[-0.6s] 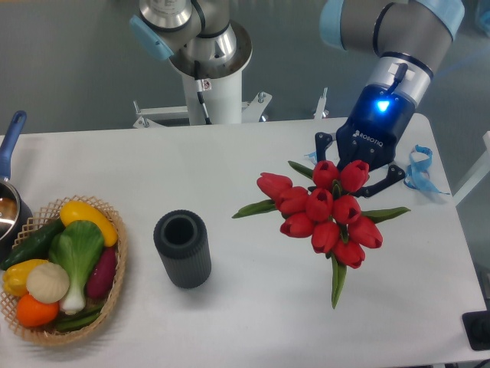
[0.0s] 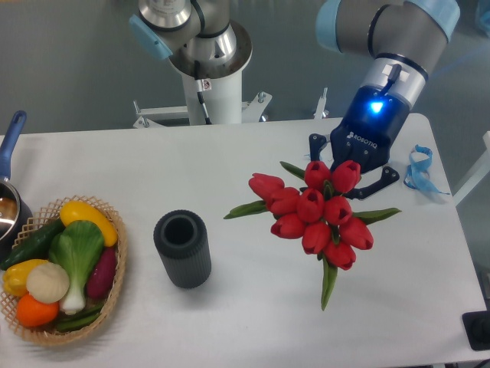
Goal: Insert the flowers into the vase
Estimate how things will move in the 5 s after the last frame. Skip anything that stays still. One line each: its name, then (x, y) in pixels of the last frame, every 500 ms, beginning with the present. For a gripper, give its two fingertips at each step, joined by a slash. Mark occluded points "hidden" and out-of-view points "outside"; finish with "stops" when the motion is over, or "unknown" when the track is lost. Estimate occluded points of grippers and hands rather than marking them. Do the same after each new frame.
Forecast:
red tulip bouquet: (315, 217) (270, 207) (221, 191) (162, 151) (151, 165) (141, 180) (146, 210) (149, 221) (149, 222) (162, 232) (164, 232)
gripper: (329, 216)/(321, 212) (316, 221)/(308, 217) (231, 211)/(225, 205) (180, 177)/(174, 171) (138, 178)/(134, 172) (146, 194)/(141, 187) (160, 221)/(156, 214) (164, 232)/(160, 225) (165, 234)/(157, 222) (191, 247)/(165, 210) (224, 233)/(193, 200)

